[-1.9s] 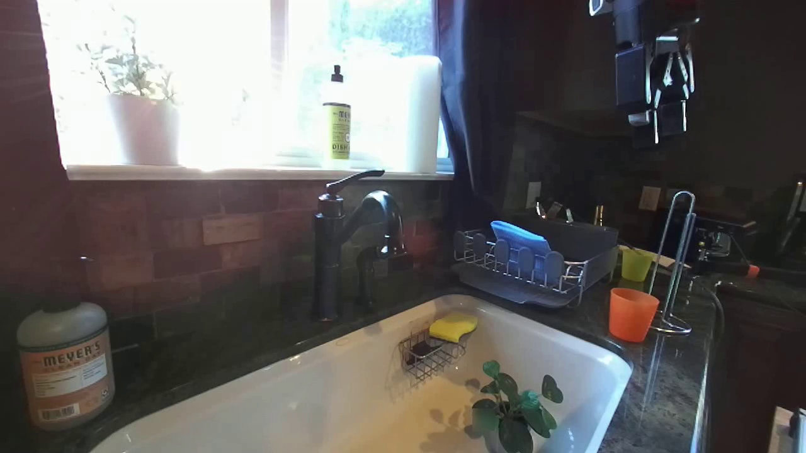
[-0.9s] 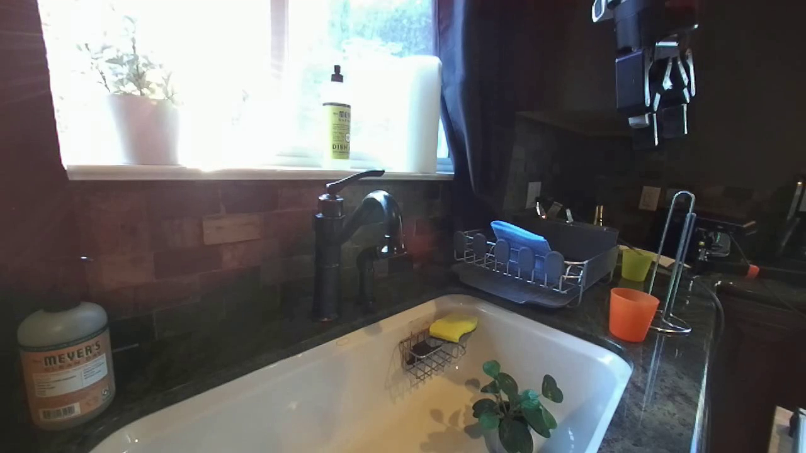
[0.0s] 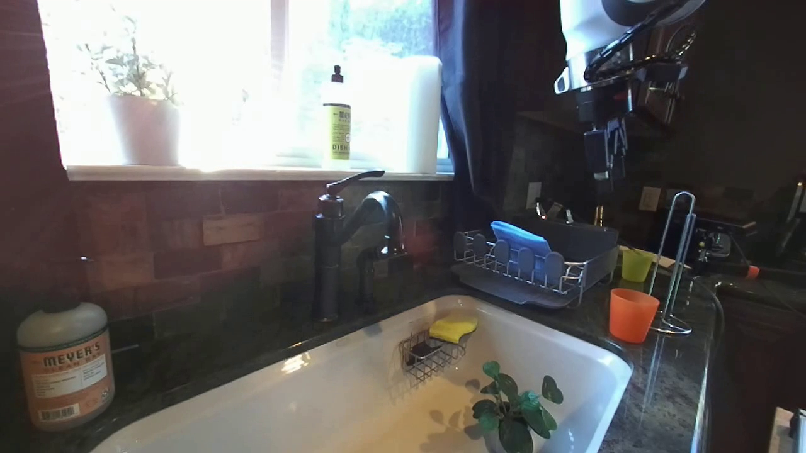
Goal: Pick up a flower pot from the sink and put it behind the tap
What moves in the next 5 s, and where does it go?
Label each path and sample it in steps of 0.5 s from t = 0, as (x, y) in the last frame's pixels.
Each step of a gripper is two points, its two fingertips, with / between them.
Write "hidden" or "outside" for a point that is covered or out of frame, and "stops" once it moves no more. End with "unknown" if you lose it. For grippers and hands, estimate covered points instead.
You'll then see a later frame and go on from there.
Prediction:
gripper: (621, 178)/(609, 192) (603, 176)/(590, 190) (539, 217)/(514, 234) (517, 289)/(483, 308) (536, 330)/(500, 343) (529, 329)/(493, 341) (507, 357)/(471, 365) (492, 386)/(451, 390) (504, 419)/(459, 422) (517, 429)/(475, 435) (509, 439)/(488, 442)

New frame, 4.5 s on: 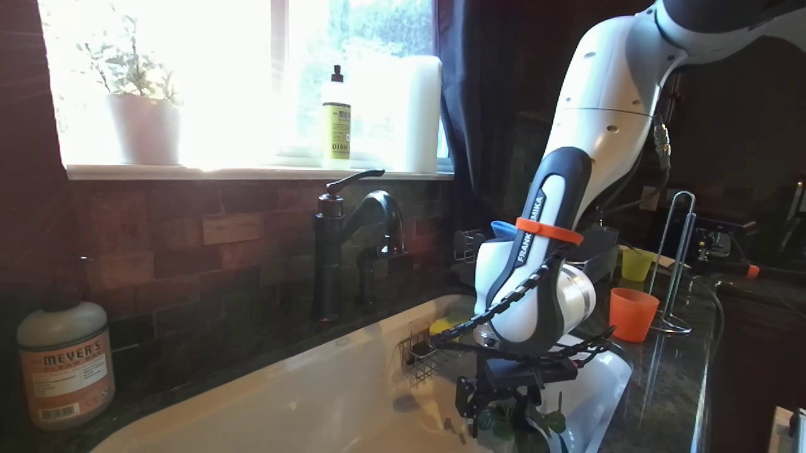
small green plant in white pot: (514, 428) (511, 434) (510, 433) (517, 410) (533, 366) (549, 318) (543, 268) (532, 238) (524, 227) (501, 210) (475, 221)
gripper: (517, 429)/(475, 435) (508, 439)/(489, 443) (487, 436)/(487, 436) (489, 421)/(489, 421) (517, 390)/(517, 390) (540, 334)/(540, 334) (547, 281)/(547, 281) (532, 258)/(532, 258) (526, 249)/(526, 249) (511, 214)/(511, 214) (482, 230)/(482, 230)

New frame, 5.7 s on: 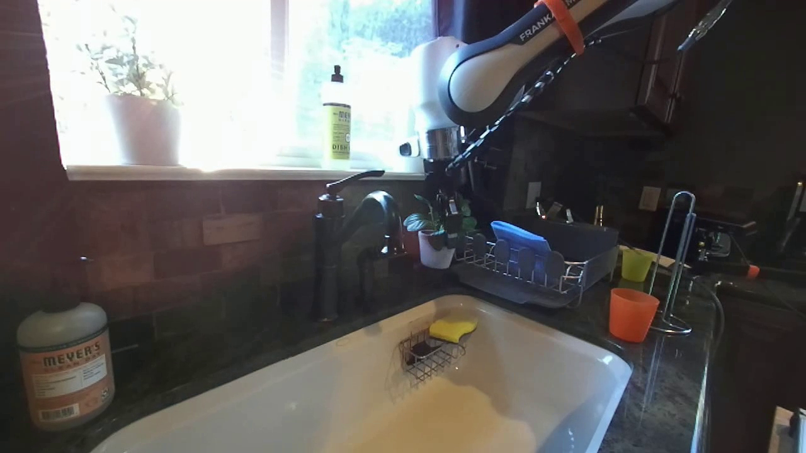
small green plant in white pot: (437, 238) (462, 256) (469, 264) (463, 264) (453, 263) (440, 262) (427, 260) (419, 261) (413, 264) stops
gripper: (456, 247)/(456, 247) (478, 262)/(478, 262) (501, 254)/(501, 254) (491, 257)/(491, 257) (478, 254)/(478, 254) (467, 259)/(467, 259) (454, 254)/(454, 254) (435, 252)/(435, 253) (433, 246)/(432, 261) (420, 231)/(417, 256) (453, 222)/(440, 250)

